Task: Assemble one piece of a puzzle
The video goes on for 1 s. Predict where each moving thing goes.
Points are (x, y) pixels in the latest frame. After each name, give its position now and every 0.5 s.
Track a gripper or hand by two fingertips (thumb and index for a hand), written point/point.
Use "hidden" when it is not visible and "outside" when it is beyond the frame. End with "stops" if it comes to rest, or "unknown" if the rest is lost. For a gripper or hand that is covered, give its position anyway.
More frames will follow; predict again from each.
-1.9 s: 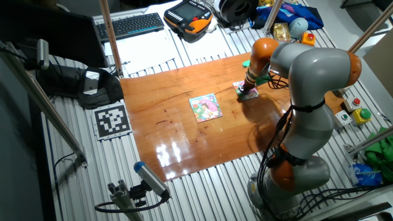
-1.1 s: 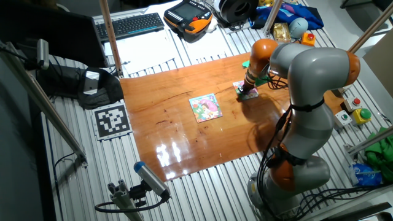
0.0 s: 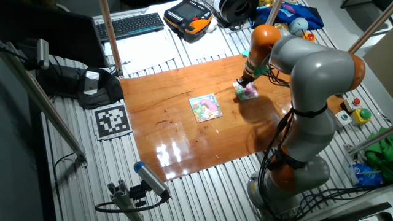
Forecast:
human hand: outside (128, 8)/(135, 10) (135, 18)/(140, 19)
gripper: (243, 85)/(243, 85) (241, 80)/(241, 80) (241, 78)/(241, 78)

